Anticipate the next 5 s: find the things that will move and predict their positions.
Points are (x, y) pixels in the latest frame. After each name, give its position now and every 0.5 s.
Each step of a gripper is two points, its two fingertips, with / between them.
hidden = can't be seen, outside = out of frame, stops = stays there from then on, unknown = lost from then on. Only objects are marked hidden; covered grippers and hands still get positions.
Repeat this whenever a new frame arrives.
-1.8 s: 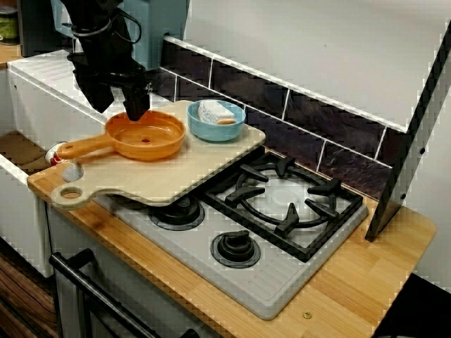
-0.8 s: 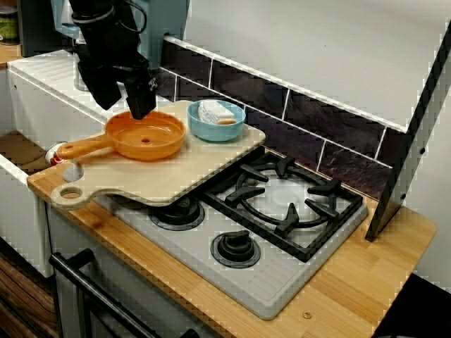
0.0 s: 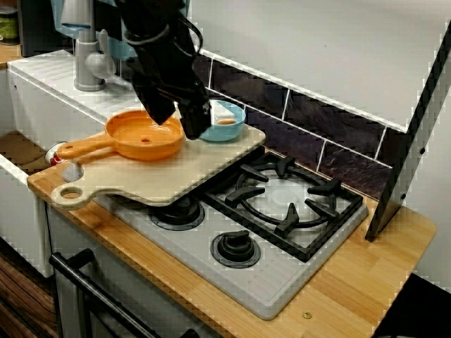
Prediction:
orange frying pan: (130, 137) (130, 137) (130, 137) (130, 137) (130, 137) (109, 127) (94, 121) hidden hidden hidden hidden
black robot gripper: (161, 123)/(193, 137) (182, 142)/(207, 157) (193, 159)/(197, 161) (184, 161)/(188, 162) (174, 163)/(178, 164) (151, 146)/(155, 147) (119, 123)/(123, 124) (100, 104)/(106, 105) (101, 98)/(119, 102) (119, 99)/(150, 106) (140, 106)/(177, 112)

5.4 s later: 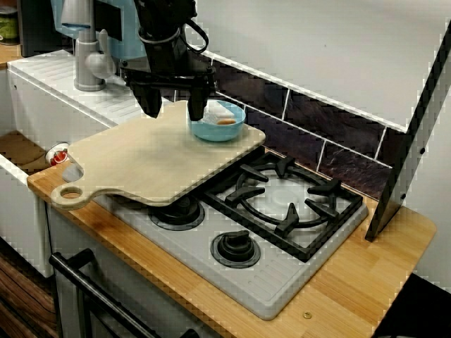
light blue bowl: (216, 121) (216, 121) (216, 121) (216, 121) (217, 121) (218, 120) (213, 118) (208, 108) (188, 94) (163, 81) (148, 82)
white and orange toy sushi: (216, 115) (216, 115) (216, 115) (218, 115) (222, 115) (224, 114) (218, 112) (214, 101) (191, 87) (163, 73) (145, 74)
black robot gripper: (154, 117)/(195, 120) (156, 118)/(198, 118) (159, 117)/(202, 114) (164, 120)/(206, 115) (170, 124)/(208, 119) (177, 127)/(204, 122) (181, 126)/(192, 124) (175, 116)/(186, 114) (154, 103)/(164, 101) (130, 91)/(139, 89) (113, 90)/(122, 90)

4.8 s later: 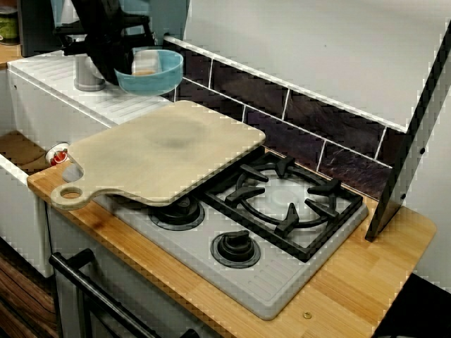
light blue bowl: (149, 73) (146, 95) (147, 115) (152, 133) (154, 139) (155, 142) stops
white and orange toy sushi: (146, 66) (143, 88) (143, 109) (148, 127) (153, 133) (158, 136) stops
black robot gripper: (115, 84)/(124, 82) (111, 100)/(120, 101) (112, 116)/(120, 118) (117, 132)/(126, 134) (116, 133)/(133, 137) (112, 129)/(140, 137) (111, 123)/(146, 132) (113, 102)/(148, 109) (116, 95)/(150, 101) (116, 97)/(149, 105) (116, 99)/(147, 109)

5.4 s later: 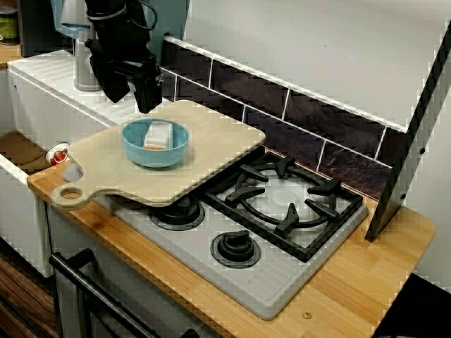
black robot gripper: (116, 101)/(146, 112) (107, 102)/(134, 115) (100, 105)/(125, 120) (97, 115)/(120, 133) (97, 120)/(119, 140) (96, 125)/(119, 145) (103, 122)/(130, 139) (110, 120)/(141, 134) (116, 118)/(152, 128) (123, 118)/(160, 127) (130, 118)/(168, 126)

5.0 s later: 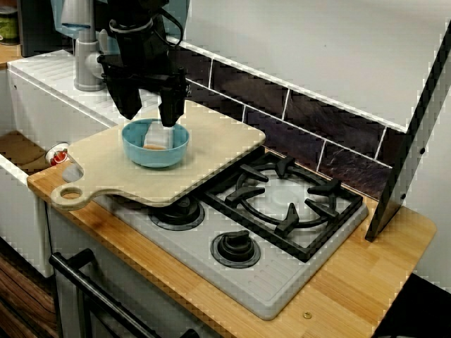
white and orange toy sushi: (159, 137) (159, 137) (159, 137) (159, 137) (156, 137) (151, 135) (148, 133) (146, 128) (149, 107) (154, 86) (160, 85)
black robot gripper: (130, 118)/(168, 126) (133, 123)/(171, 131) (136, 128)/(174, 136) (140, 133)/(177, 141) (139, 134)/(174, 143) (137, 134)/(166, 143) (133, 132)/(162, 141) (132, 125)/(161, 134) (135, 102)/(165, 111) (140, 82)/(169, 89) (145, 82)/(174, 88)

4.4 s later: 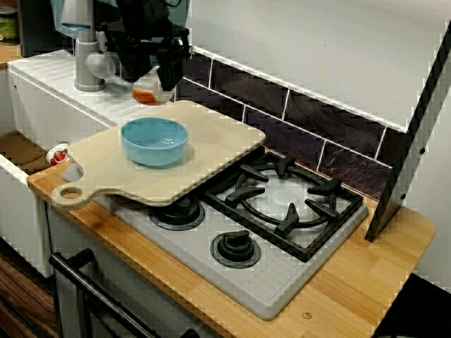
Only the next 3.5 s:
white and orange toy sushi: (153, 87) (159, 85) (163, 90) (164, 101) (166, 107) (170, 108) stops
black robot gripper: (139, 82)/(168, 89) (144, 82)/(173, 89) (148, 87)/(176, 94) (149, 97)/(177, 105) (147, 101)/(179, 108) (144, 104)/(180, 111) (137, 95)/(173, 102) (127, 96)/(161, 104)

